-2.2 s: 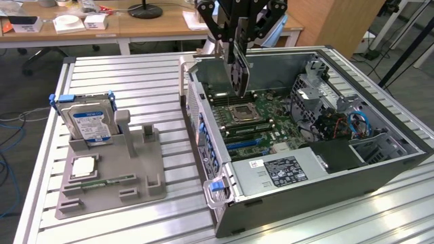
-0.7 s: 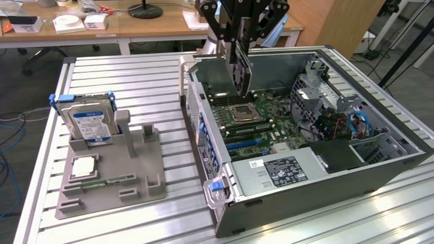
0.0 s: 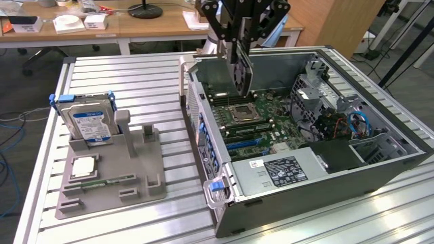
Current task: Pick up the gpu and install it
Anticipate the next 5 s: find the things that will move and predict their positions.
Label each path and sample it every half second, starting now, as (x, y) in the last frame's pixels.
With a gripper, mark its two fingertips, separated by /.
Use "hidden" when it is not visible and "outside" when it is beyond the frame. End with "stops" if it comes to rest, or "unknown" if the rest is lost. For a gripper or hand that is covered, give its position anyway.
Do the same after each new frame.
graphics card: (238, 66) (238, 65) (239, 65) (240, 65) (241, 65) (242, 65) (243, 65) (244, 65) (245, 67) (248, 68) (251, 69)
black two-finger gripper: (235, 62)/(242, 62) (235, 62)/(243, 62) (236, 62)/(243, 62) (237, 62)/(244, 62) (238, 62)/(245, 62) (239, 62)/(246, 62) (239, 62)/(247, 62) (240, 63)/(248, 62) (241, 64)/(249, 63) (244, 65)/(252, 65) (247, 67)/(255, 66)

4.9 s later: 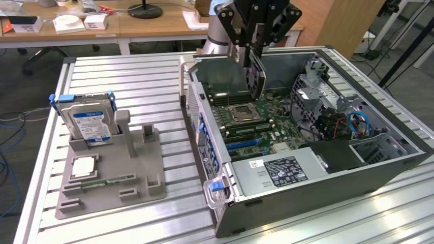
graphics card: (250, 69) (253, 70) (256, 70) (258, 71) (261, 71) (263, 72) (267, 72) (270, 73) (274, 74) (277, 75) (279, 75)
black two-finger gripper: (247, 66)/(254, 66) (250, 67)/(257, 67) (253, 68)/(260, 68) (256, 69)/(263, 68) (258, 69)/(265, 69) (261, 70)/(268, 69) (265, 71)/(271, 71) (268, 73)/(275, 72) (272, 74)/(279, 73) (276, 76)/(283, 74) (277, 76)/(284, 75)

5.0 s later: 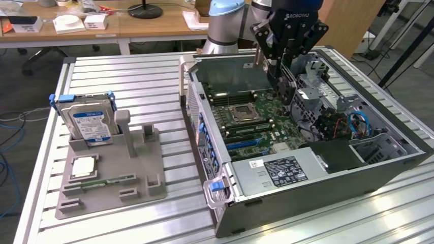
graphics card: (279, 75) (279, 75) (279, 75) (280, 75) (281, 75) (283, 75) (285, 75) (286, 75) stops
black two-finger gripper: (277, 76)/(284, 75) (277, 76)/(284, 75) (278, 76)/(284, 75) (279, 76)/(286, 75) (281, 76)/(288, 75) (282, 76)/(289, 75) (284, 76)/(291, 75) (286, 76)/(292, 75) stops

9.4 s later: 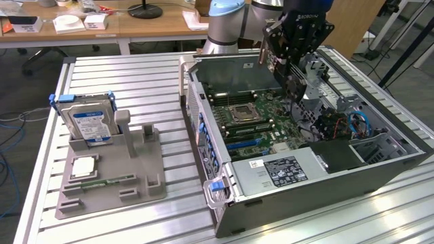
graphics card: (285, 73) (284, 73) (283, 73) (282, 73) (280, 73) (280, 72) stops

